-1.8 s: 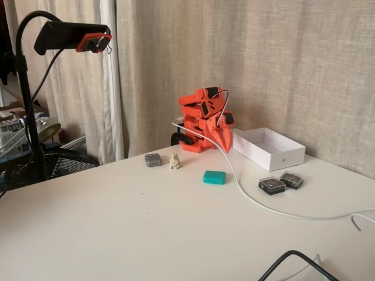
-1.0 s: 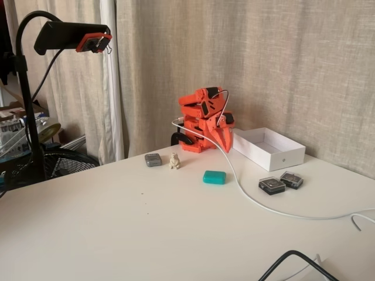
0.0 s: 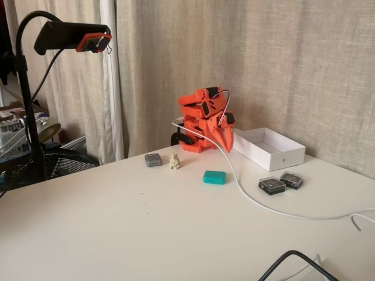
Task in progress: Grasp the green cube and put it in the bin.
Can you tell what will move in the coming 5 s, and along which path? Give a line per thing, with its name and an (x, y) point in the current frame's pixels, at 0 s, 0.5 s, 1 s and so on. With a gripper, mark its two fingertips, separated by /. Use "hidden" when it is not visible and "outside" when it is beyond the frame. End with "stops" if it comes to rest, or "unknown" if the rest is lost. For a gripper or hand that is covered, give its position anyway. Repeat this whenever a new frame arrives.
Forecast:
gripper: (229, 152)/(229, 152) (235, 138)/(235, 138) (242, 109)/(258, 99) (219, 140)/(242, 145) (204, 156)/(217, 170) (205, 163)/(217, 177) (207, 168)/(219, 180) (211, 164)/(218, 179) (213, 167)/(214, 183) (216, 170)/(215, 188) (214, 172)/(213, 190)

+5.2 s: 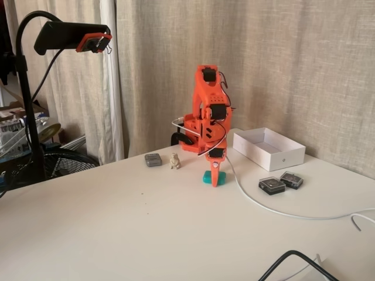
teal green block: (214, 177) (214, 177) (218, 179) (255, 144) (266, 133) (269, 147) (271, 155) stops
gripper: (214, 175)/(213, 187) (214, 175)/(213, 183) (218, 180)/(220, 185) (250, 148)/(264, 147) (258, 137)/(271, 135) (253, 138)/(278, 134) (245, 155)/(275, 150) (223, 151)/(237, 143) (250, 122)/(260, 111) (239, 136)/(245, 132) (236, 149)/(236, 149)

